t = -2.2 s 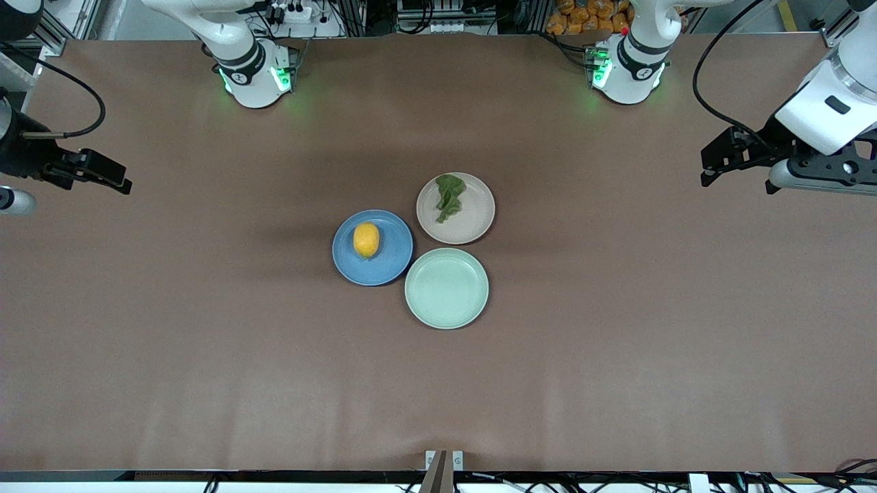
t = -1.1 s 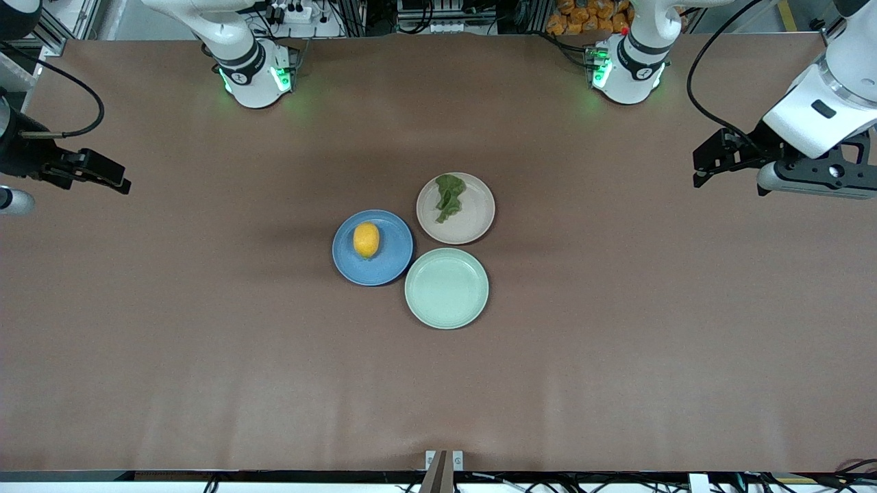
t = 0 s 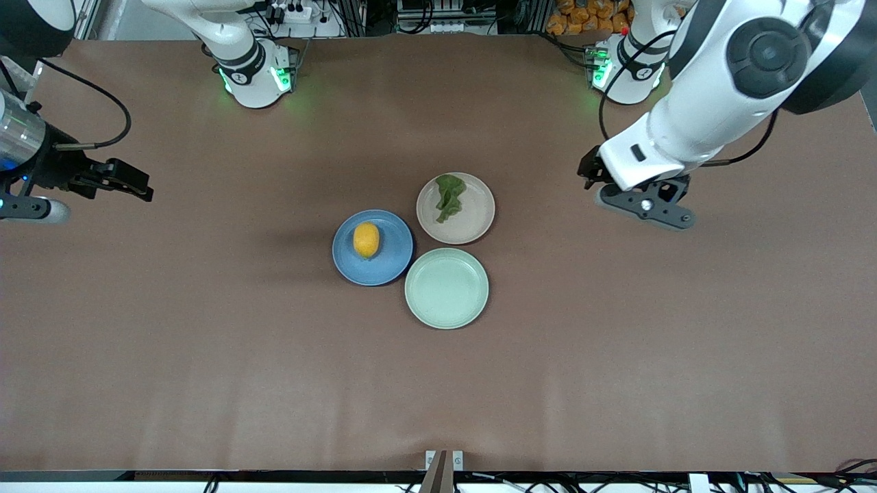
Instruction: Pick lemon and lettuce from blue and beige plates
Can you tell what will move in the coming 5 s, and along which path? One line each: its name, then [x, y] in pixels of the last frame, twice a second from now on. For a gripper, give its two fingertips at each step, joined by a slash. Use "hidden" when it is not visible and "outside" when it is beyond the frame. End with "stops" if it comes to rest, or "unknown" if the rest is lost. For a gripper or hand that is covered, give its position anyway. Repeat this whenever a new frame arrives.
robot's left gripper: [591, 186]/[641, 202] [557, 189]/[603, 204] [496, 195]/[538, 205] [448, 192]/[485, 199] [436, 192]/[470, 199] [436, 190]/[469, 197] [437, 189]/[469, 196] [437, 189]/[468, 196] [448, 192]/[458, 194] [448, 196]/[449, 196] [447, 201]/[448, 201]
robot's right gripper: [97, 194]/[149, 196] [157, 210]/[206, 212] [214, 217]/[260, 219] [252, 221]/[294, 226] [280, 228]/[320, 233] [302, 237]/[340, 243] [315, 239]/[353, 244] [328, 243]/[364, 248] [335, 244]/[371, 249] [340, 244]/[375, 249] [344, 243]/[378, 250]

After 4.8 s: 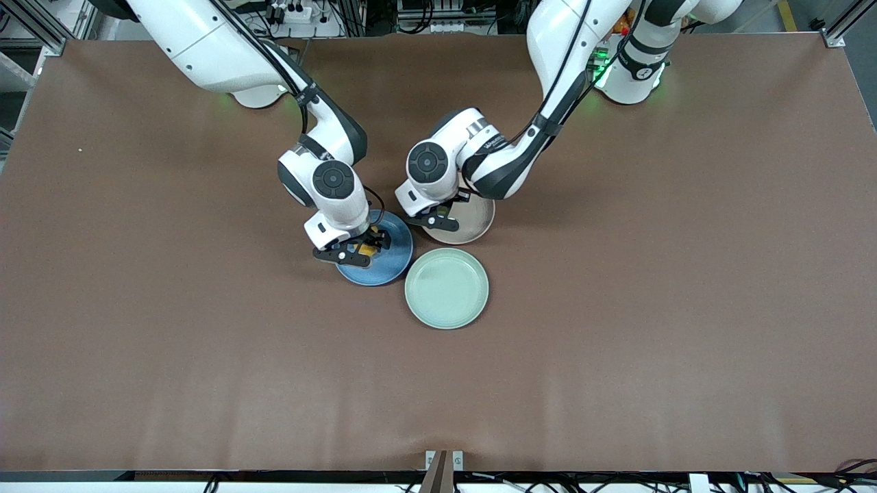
yellow lemon: [366, 240] [366, 240] [366, 240] [365, 240] [353, 241] [324, 240] [281, 240] [227, 244] [206, 247] stops
green lettuce leaf: hidden hidden hidden hidden [608, 293] [627, 306] [624, 305] [614, 298] stops
robot's left gripper: [445, 197]/[446, 197] [458, 207]/[459, 207] [495, 233]/[497, 233] [548, 262]/[550, 262] [608, 285]/[609, 285] [626, 300]/[627, 300] [622, 301]/[631, 301] [608, 305]/[644, 308] [608, 308]/[647, 312] [614, 310]/[656, 313] [638, 290]/[682, 291]
robot's right gripper: [343, 243]/[377, 249] [346, 244]/[380, 251] [350, 246]/[379, 251] [353, 248]/[375, 253] [345, 251]/[368, 255] [309, 241]/[334, 244] [269, 245]/[295, 246] [215, 254]/[242, 253] [193, 257]/[218, 255] [200, 254]/[224, 253] [194, 251]/[217, 252]

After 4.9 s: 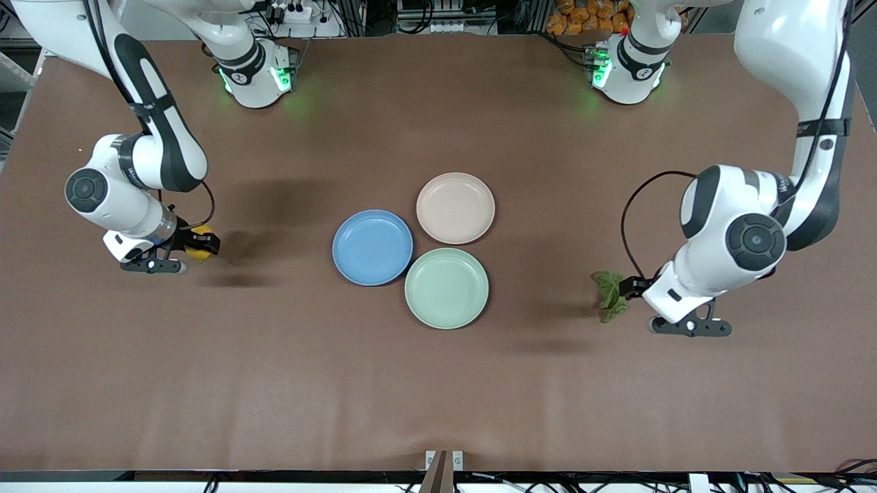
yellow lemon: [199, 242] [210, 245] [216, 247] stops
robot's left gripper: [629, 297]/[673, 299] [650, 255]/[693, 256] [651, 221]/[693, 222] [665, 225]/[712, 227] [684, 208]/[737, 210] [704, 183]/[761, 185] [713, 175]/[772, 177] [712, 175]/[770, 177] [721, 175]/[781, 177] stops
robot's right gripper: [192, 250]/[215, 251] [206, 251]/[226, 253] [209, 253]/[231, 255] [201, 251]/[234, 254] [174, 253]/[210, 254] [134, 239]/[176, 237] [90, 230]/[140, 227] [28, 220]/[92, 217] [19, 220]/[85, 217] [44, 209]/[103, 209] [51, 202]/[108, 204]

